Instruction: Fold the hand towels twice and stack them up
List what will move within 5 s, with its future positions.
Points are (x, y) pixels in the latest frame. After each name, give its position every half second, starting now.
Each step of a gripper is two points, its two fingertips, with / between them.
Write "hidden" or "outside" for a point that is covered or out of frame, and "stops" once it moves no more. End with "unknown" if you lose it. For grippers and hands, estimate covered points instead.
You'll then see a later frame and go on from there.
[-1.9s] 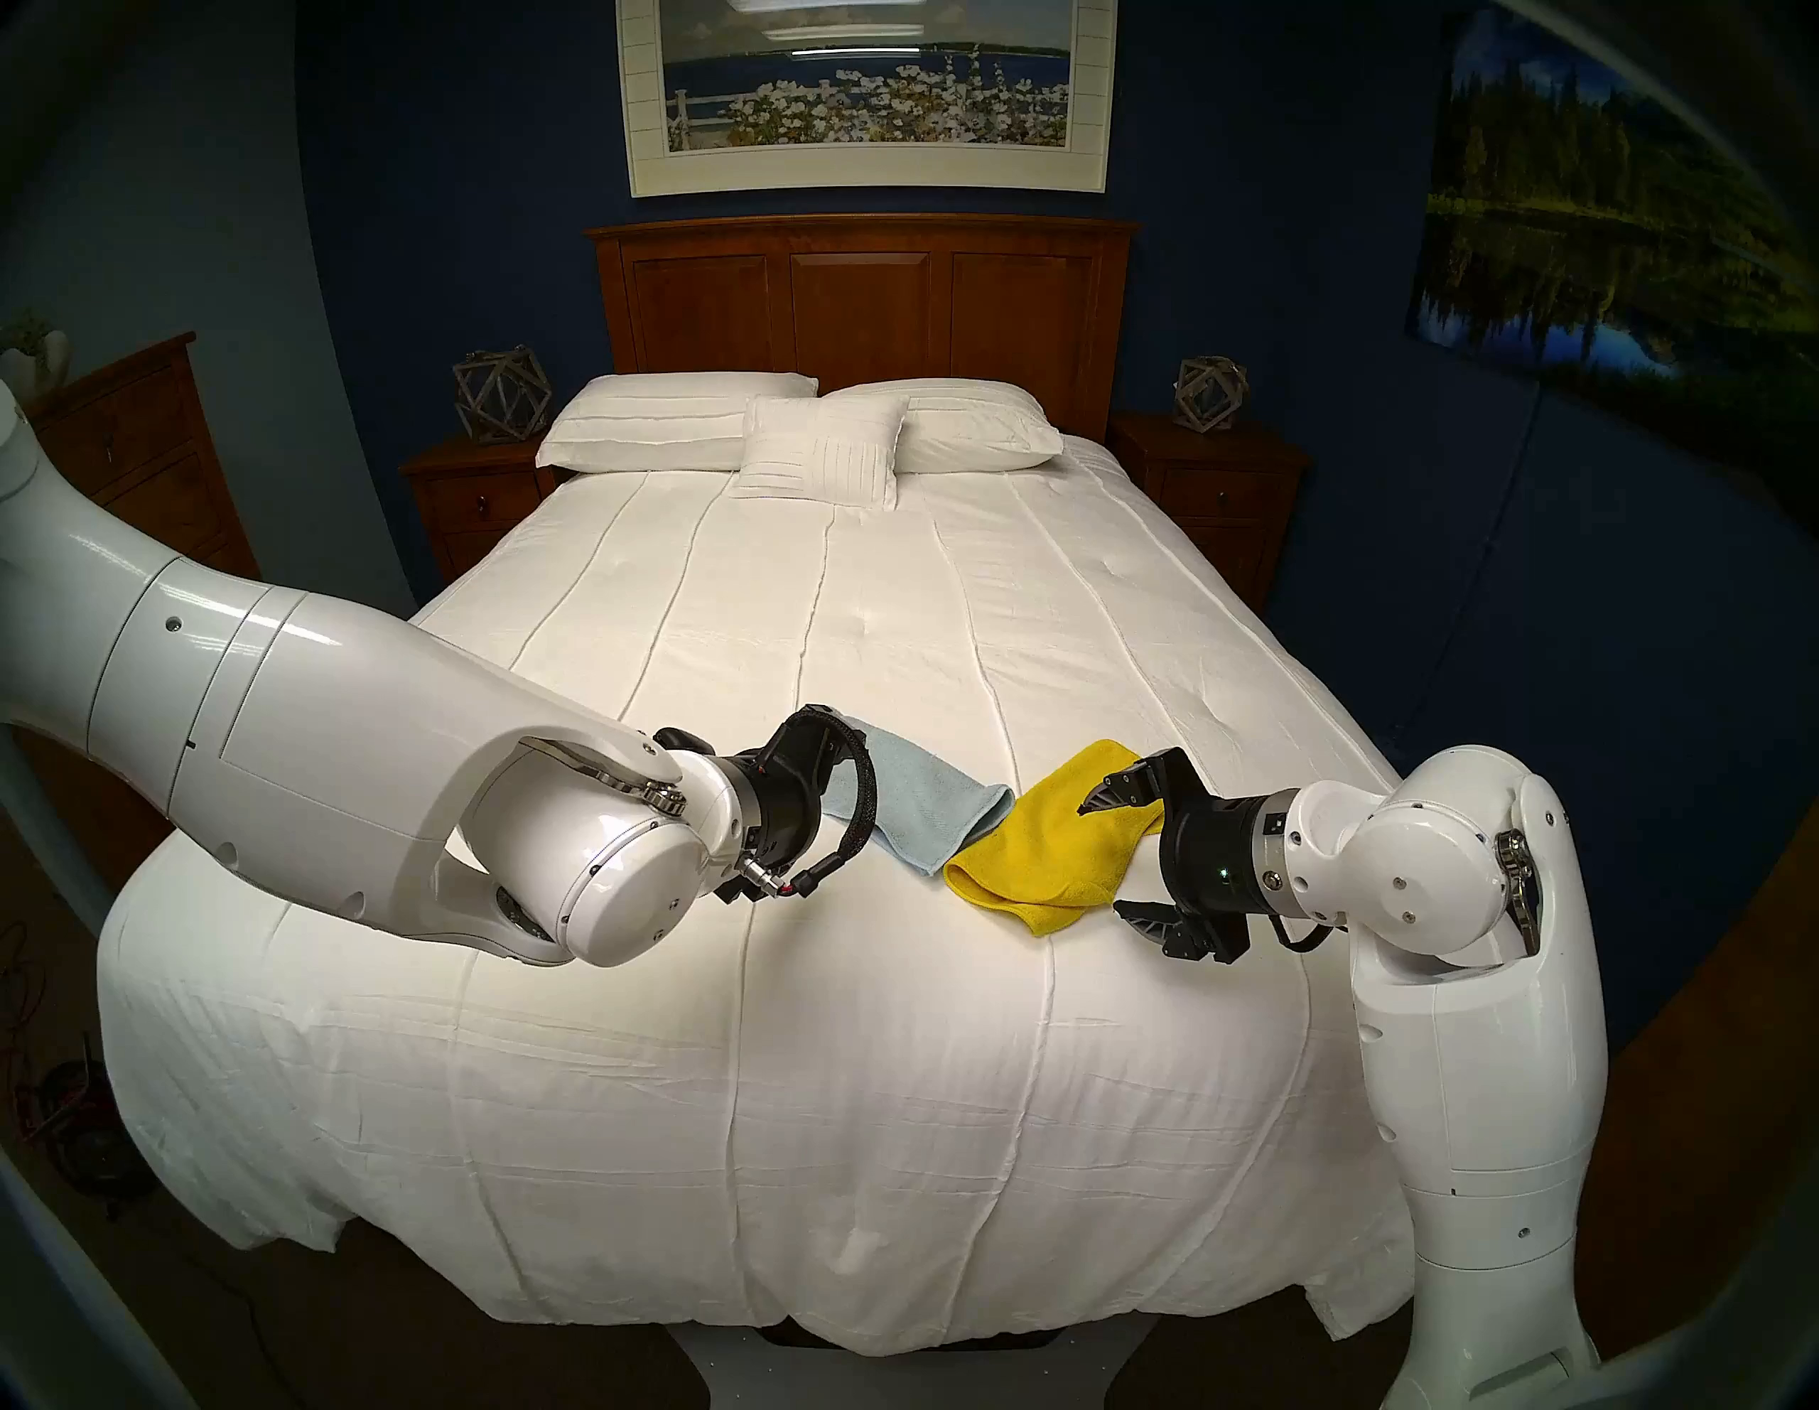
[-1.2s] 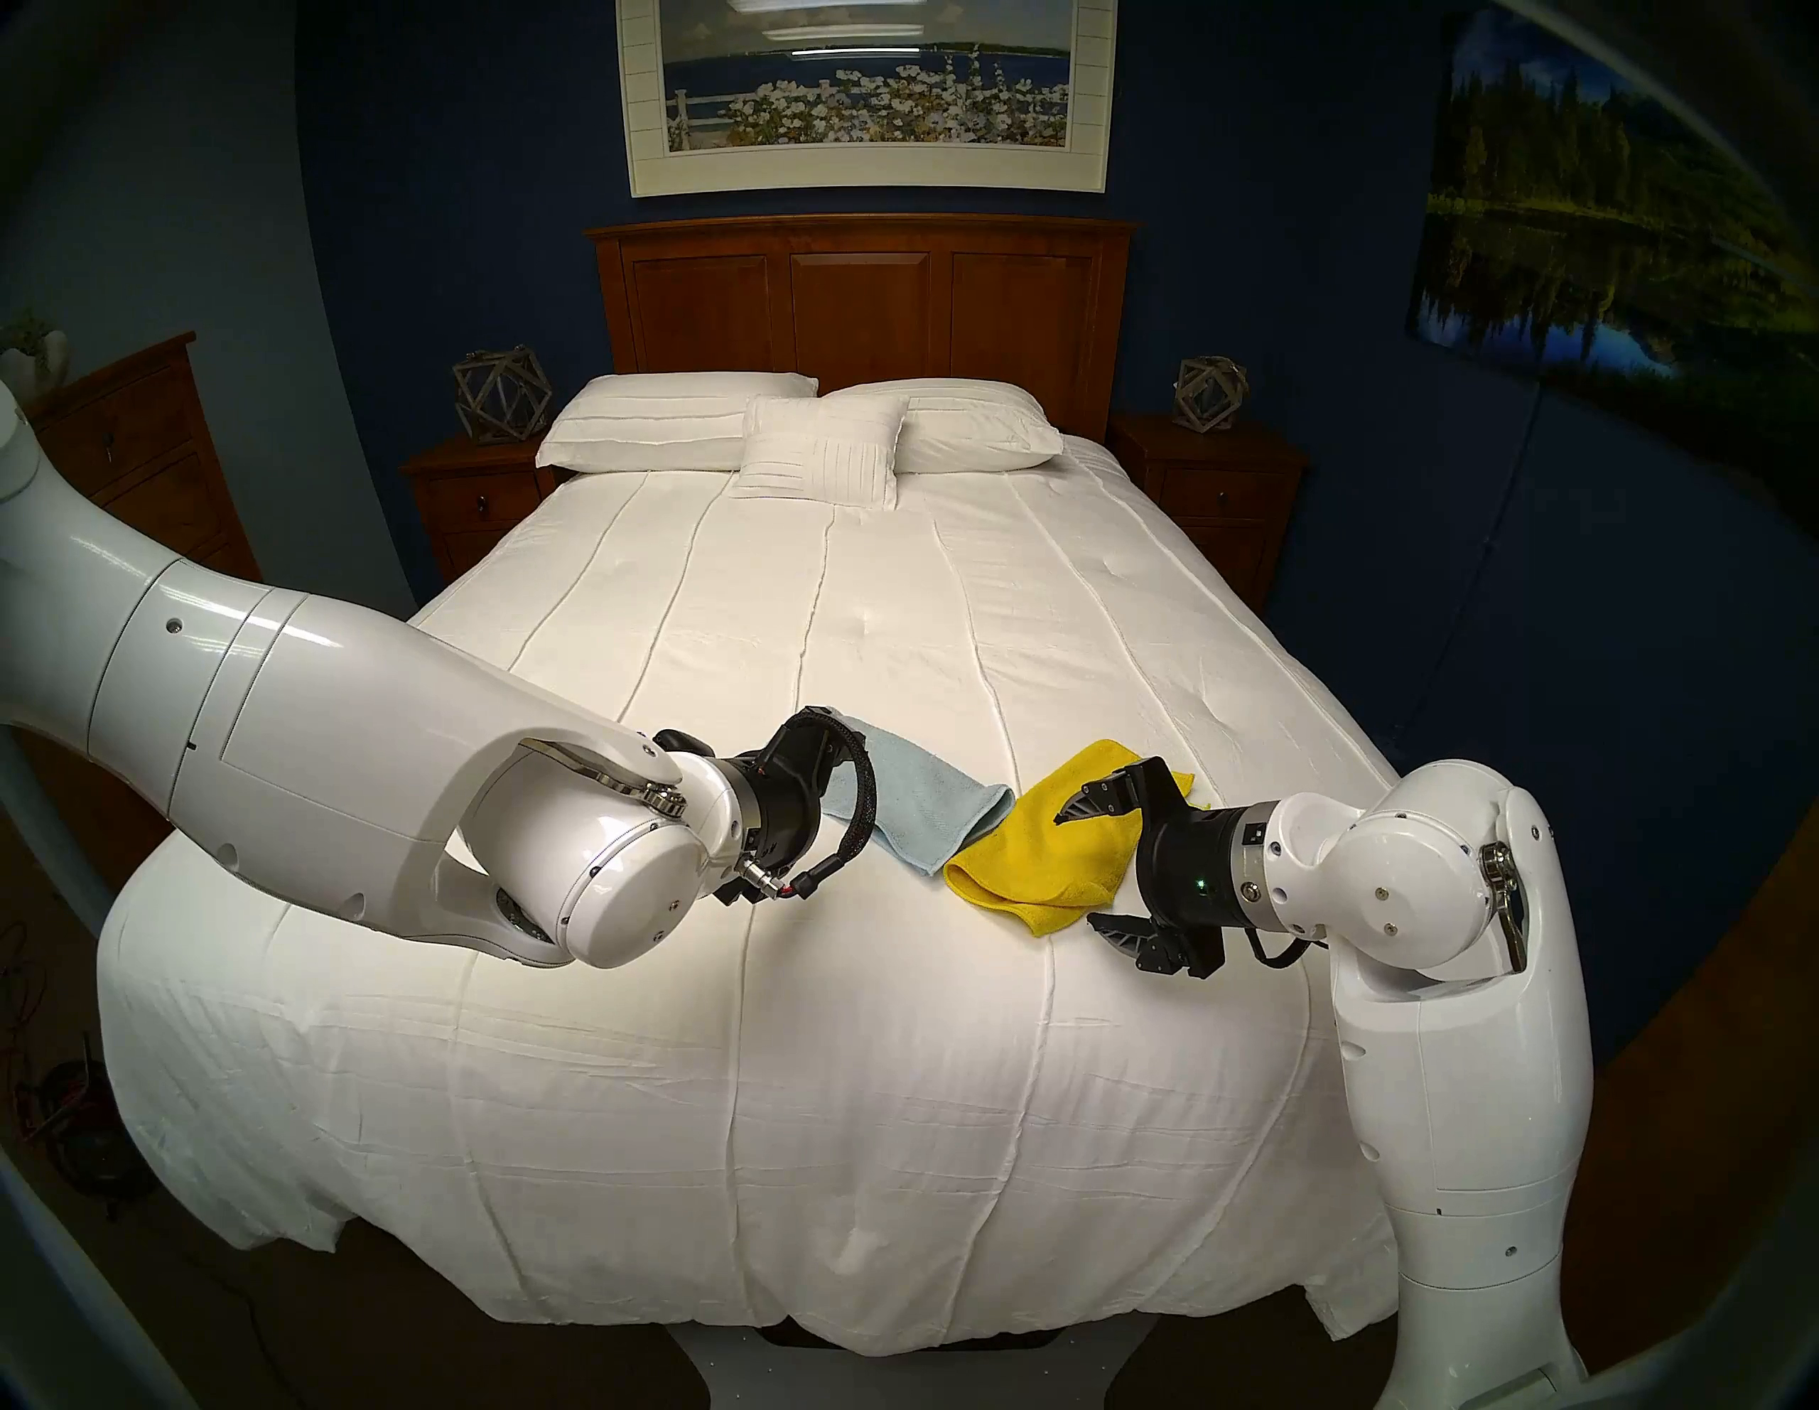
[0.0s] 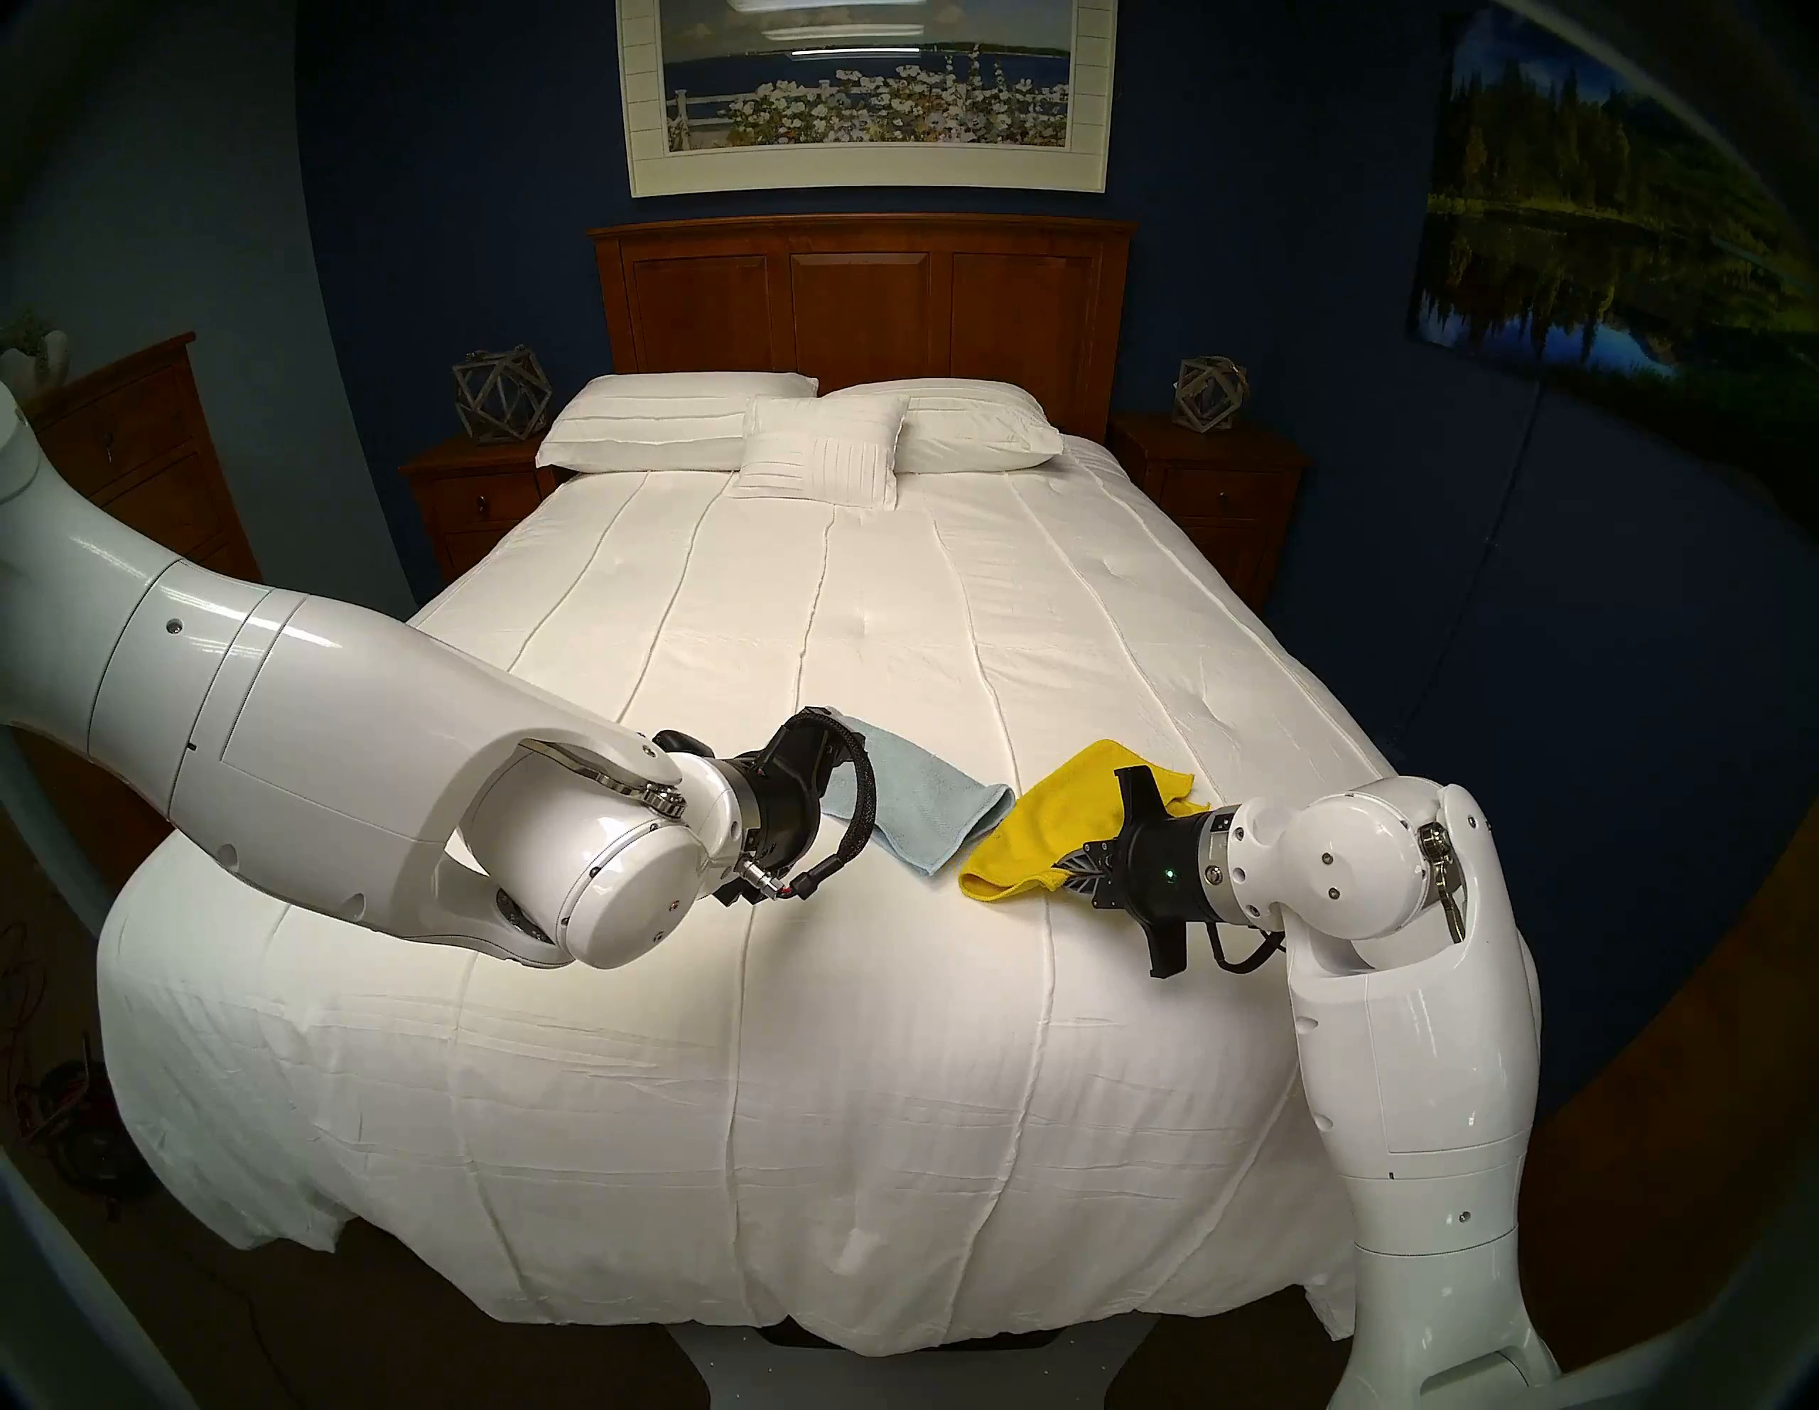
yellow hand towel: (1074, 824) (1086, 805) (1097, 787) (1109, 785) (1116, 794) stops
robot's left gripper: (810, 839)/(856, 758) (810, 839)/(856, 758) (810, 839)/(856, 758) (810, 839)/(856, 758) (811, 839)/(857, 758) (883, 837)/(934, 761) (937, 847)/(980, 766) (960, 888)/(1000, 804) (942, 859)/(982, 780) (930, 876)/(968, 799) (929, 830)/(931, 826)
robot's right gripper: (1056, 890)/(1050, 859) (1093, 802)/(1093, 799) (1122, 767)/(1123, 764) (1139, 769)/(1139, 766) (1148, 784)/(1150, 772) (1169, 816)/(1171, 734) stops

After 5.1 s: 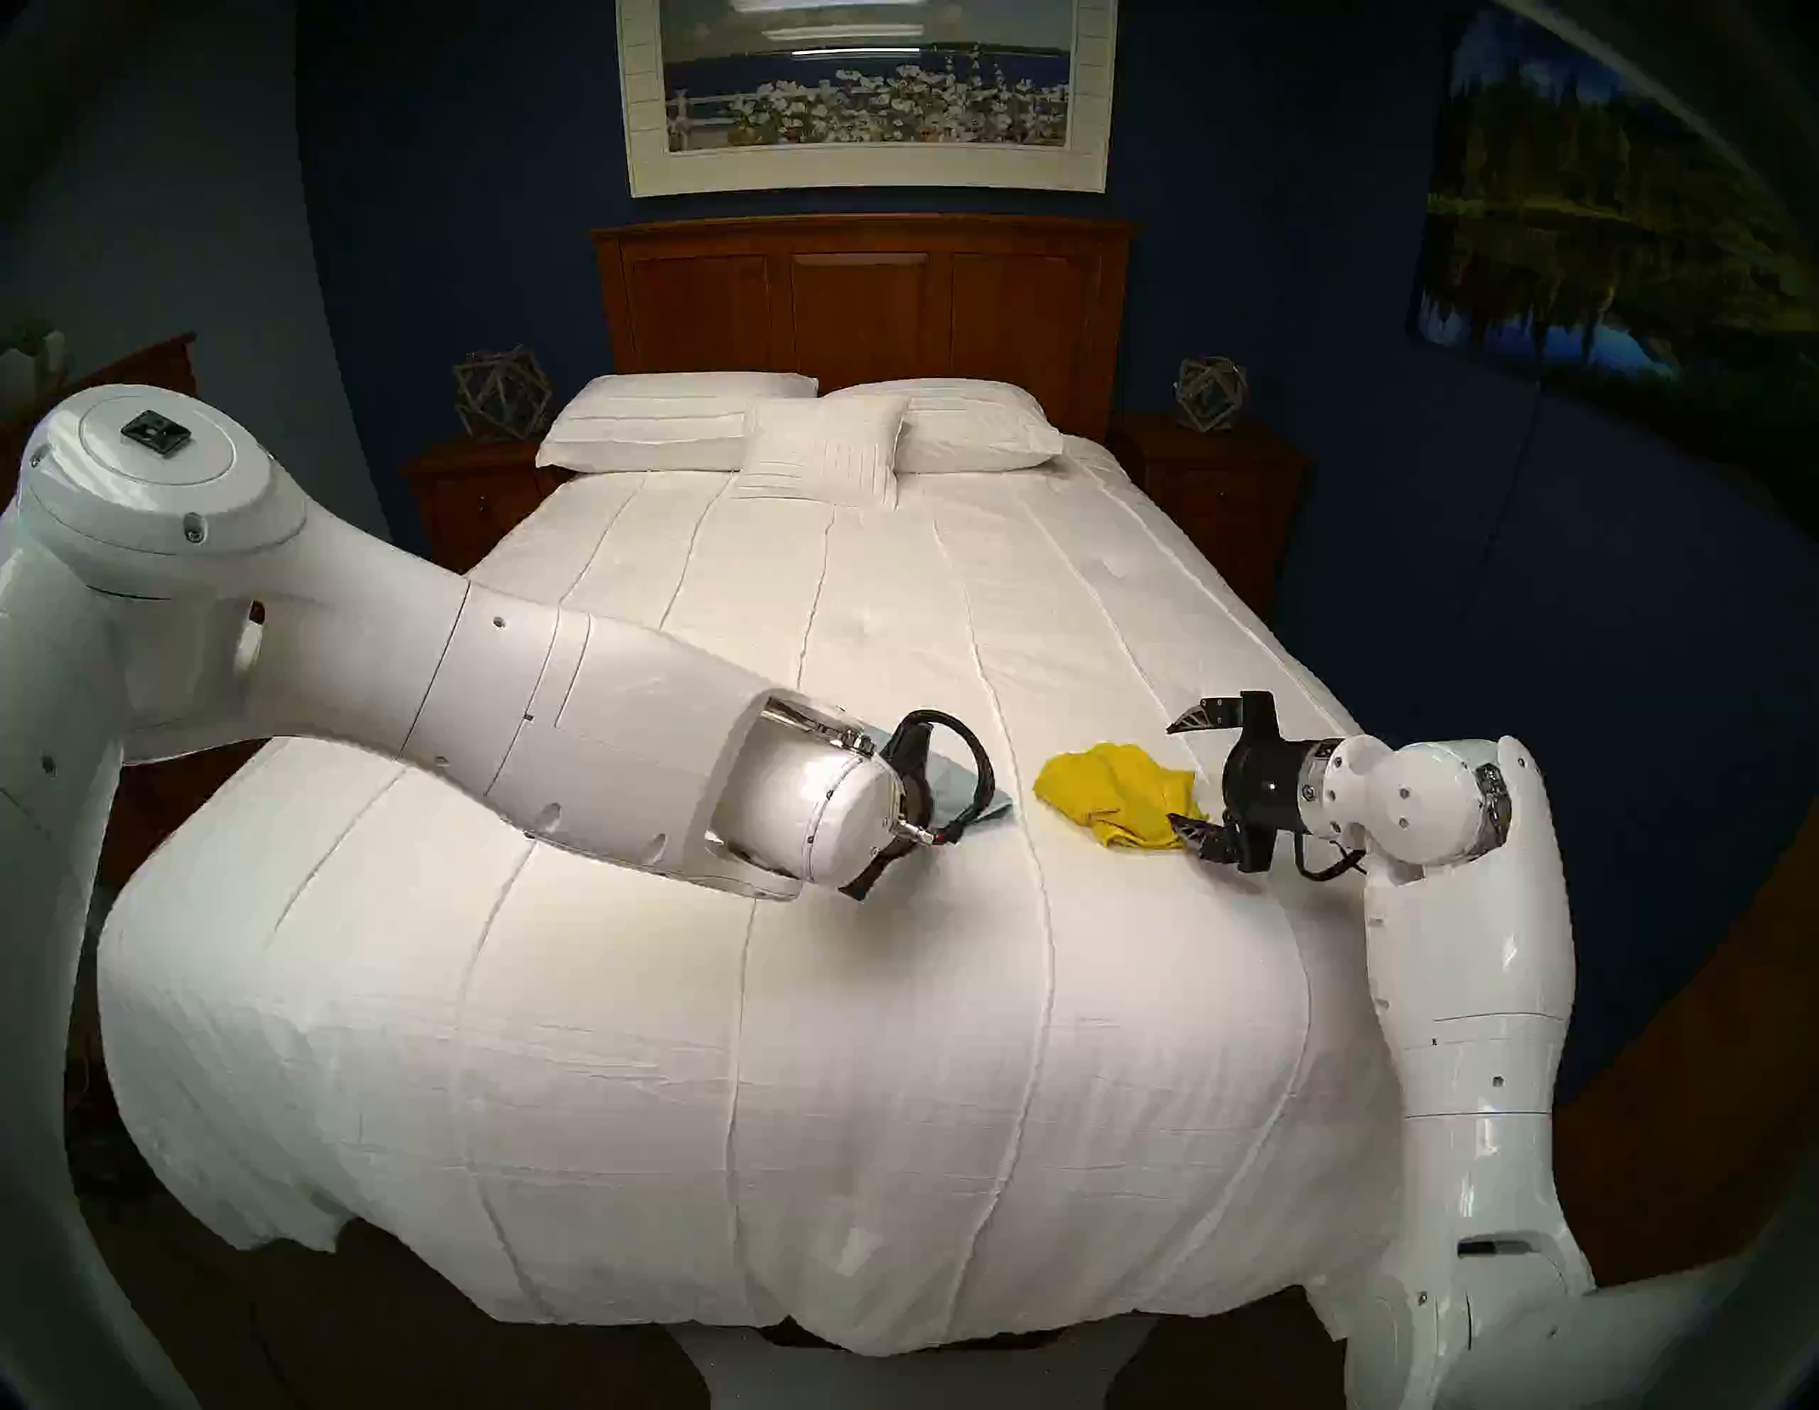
light blue hand towel: (898, 782) (873, 765) (858, 768) stops
robot's left gripper: (921, 818)/(922, 814) (871, 759)/(872, 756) (838, 770)/(838, 766) (834, 788)/(841, 752) (822, 787)/(843, 715) (837, 792)/(861, 716) (837, 804)/(865, 723) (836, 833)/(862, 755) (857, 827)/(881, 754) stops

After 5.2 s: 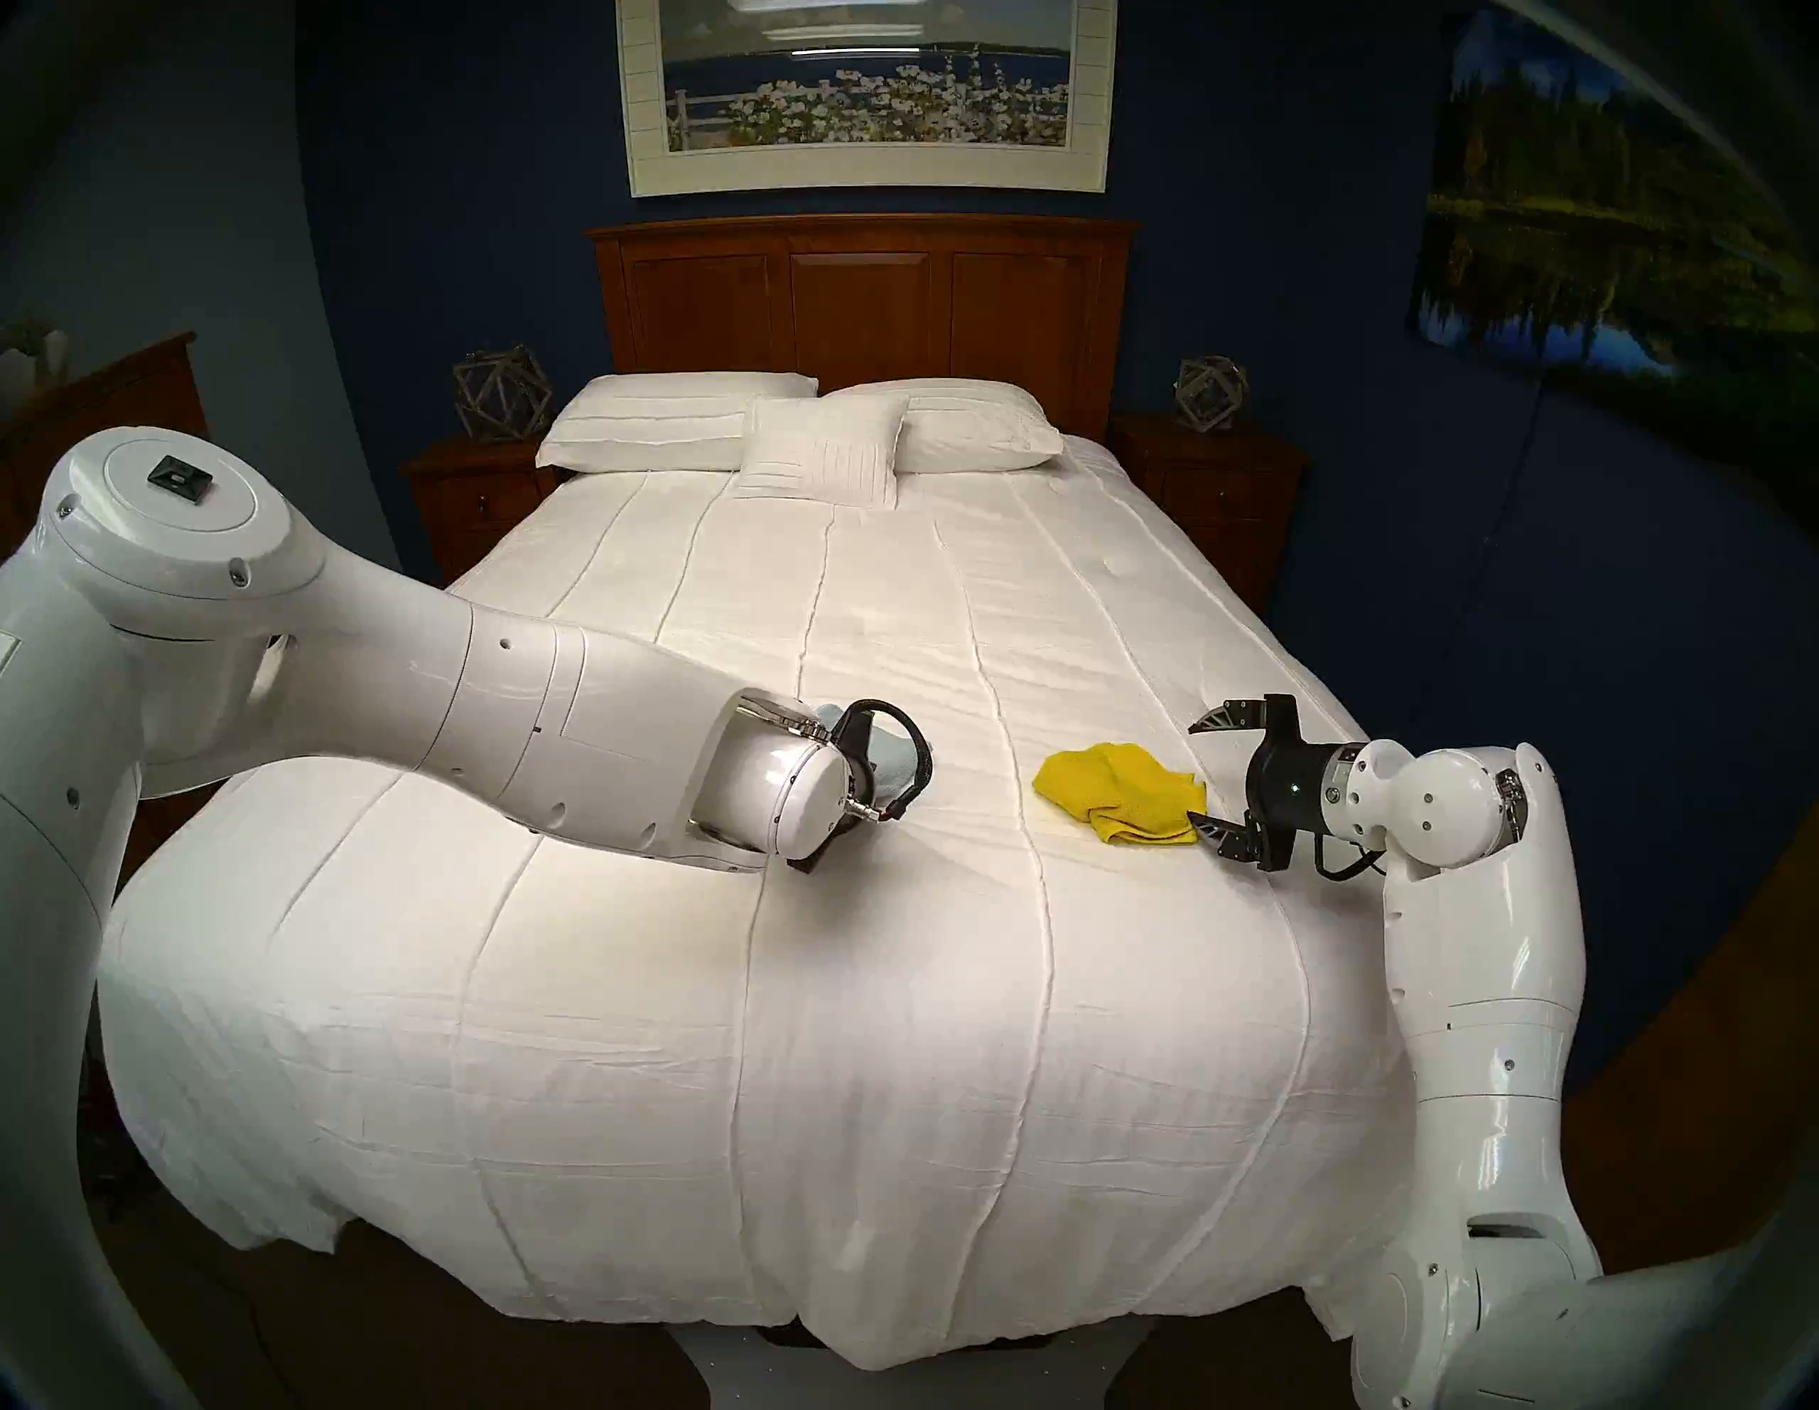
light blue hand towel: (855, 768) (855, 768) (855, 768) (857, 768) (858, 768) (867, 753) (881, 730) (921, 668) (1013, 684) (1106, 699) (1134, 747)
robot's left gripper: (854, 809)/(866, 779) (843, 795)/(854, 766) (820, 790)/(846, 719) (831, 782)/(856, 712) (842, 808)/(860, 764) (856, 774)/(858, 768) (889, 737)/(891, 731) (915, 641)/(917, 635) (992, 624)/(993, 619) (1103, 660)/(1105, 655) (1153, 728)/(1156, 723)
robot's right gripper: (1188, 811)/(1192, 730) (1185, 809)/(1189, 728) (1183, 811)/(1187, 730) (1188, 811)/(1193, 730) (1199, 812)/(1205, 731) (1203, 811)/(1209, 730) (1234, 821)/(1237, 738) (1243, 846)/(1245, 762) (1261, 870)/(1265, 786) (1291, 876)/(1297, 791) (1294, 875)/(1300, 791)

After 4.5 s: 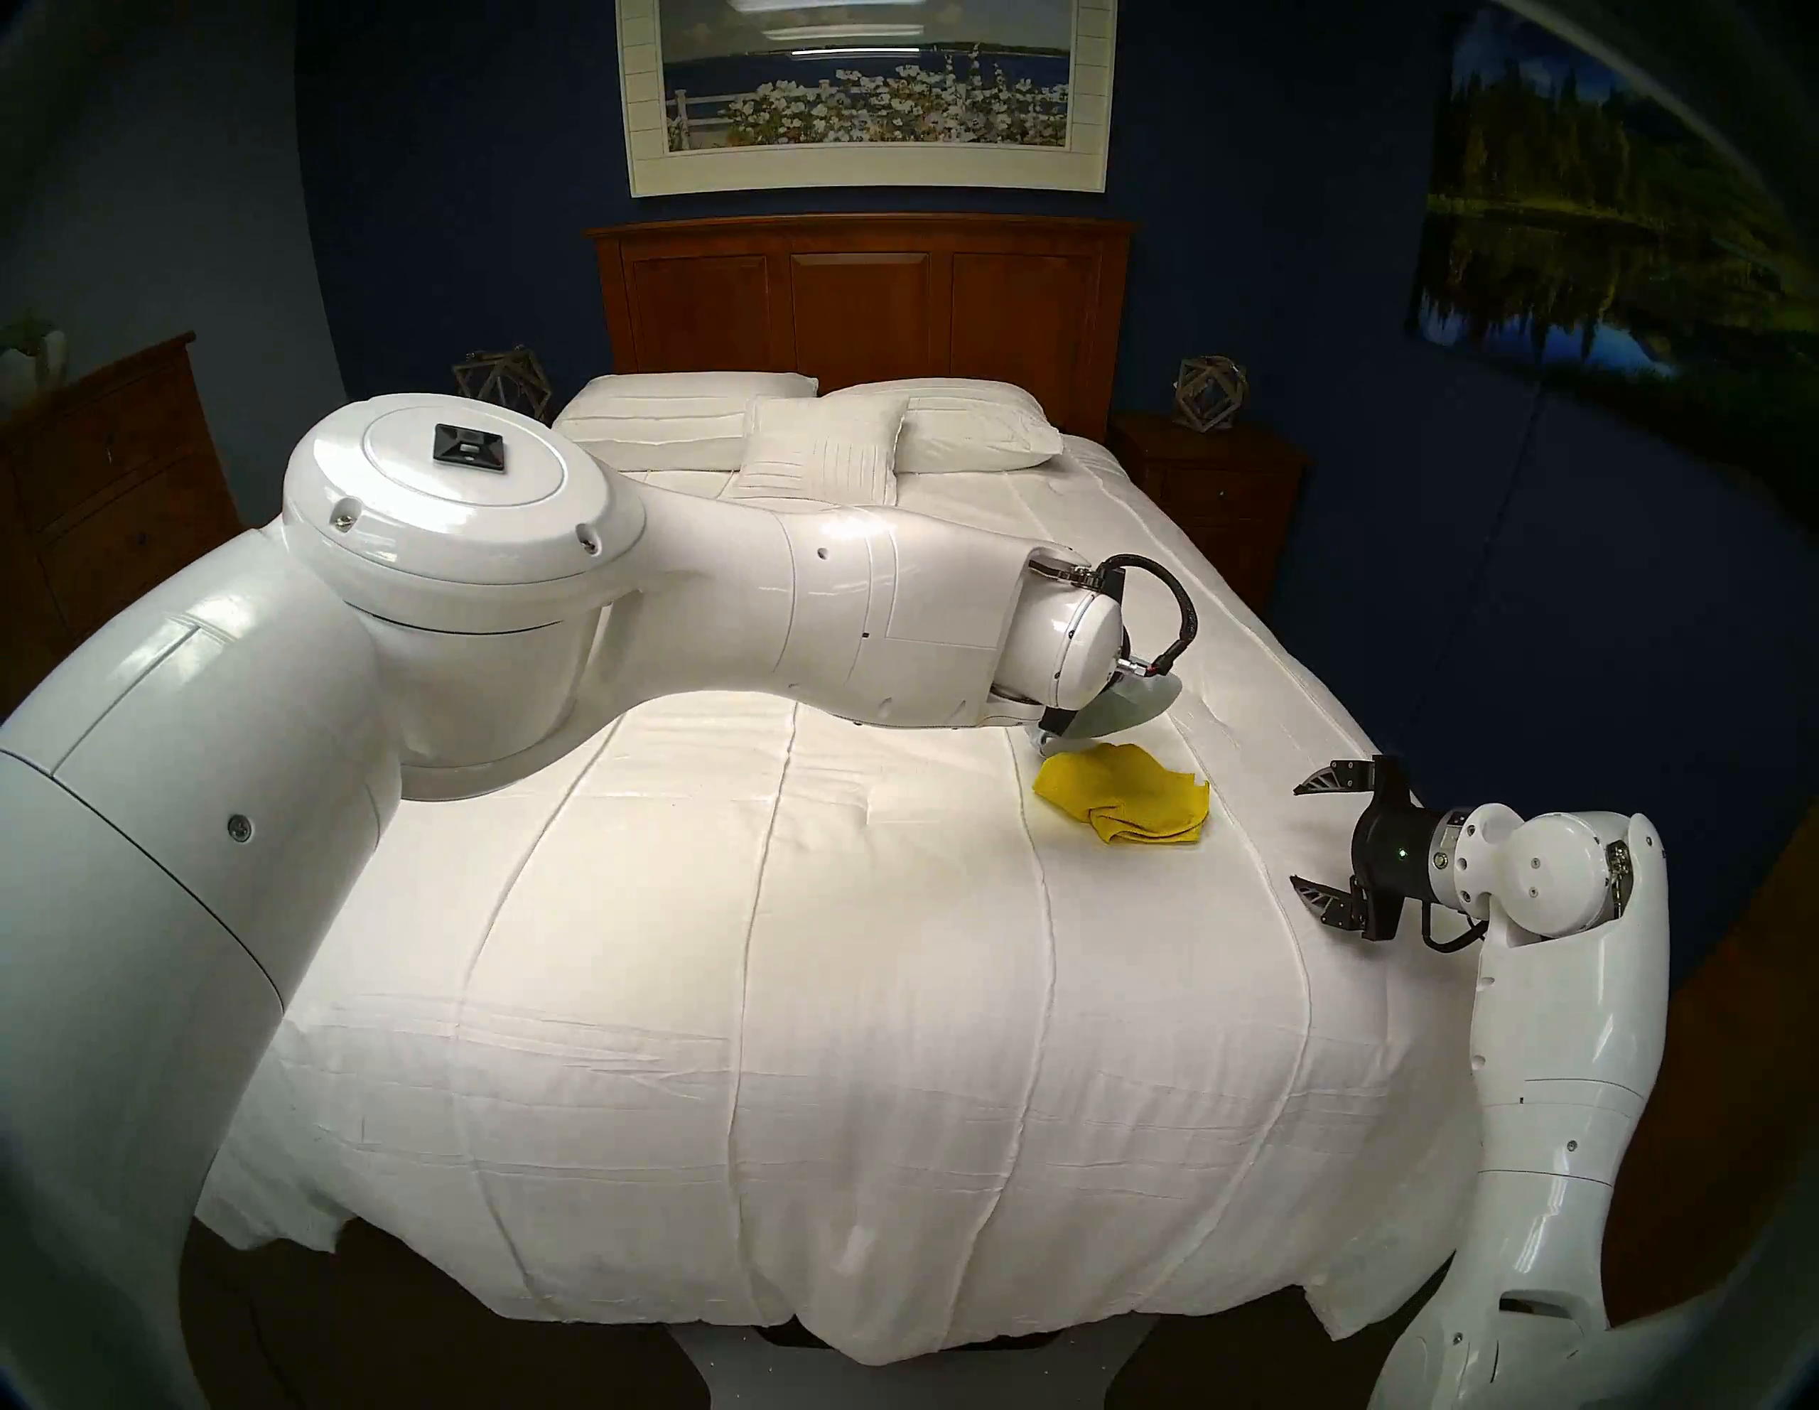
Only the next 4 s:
light blue hand towel: (1106, 699) (1134, 747) (1131, 770) stops
robot's left gripper: (1103, 660)/(1105, 655) (1153, 728)/(1156, 723) (1140, 771)/(1142, 766) (1124, 810)/(1154, 747) (1107, 824)/(1142, 746) (1051, 825)/(1092, 748) (967, 794)/(1013, 718) (921, 789)/(969, 712) (909, 782)/(955, 705)
robot's right gripper: (1291, 876)/(1297, 791) (1294, 875)/(1300, 791) (1285, 877)/(1291, 794) (1271, 878)/(1277, 795) (1264, 876)/(1270, 793) (1256, 861)/(1260, 777) (1227, 851)/(1224, 763) stops

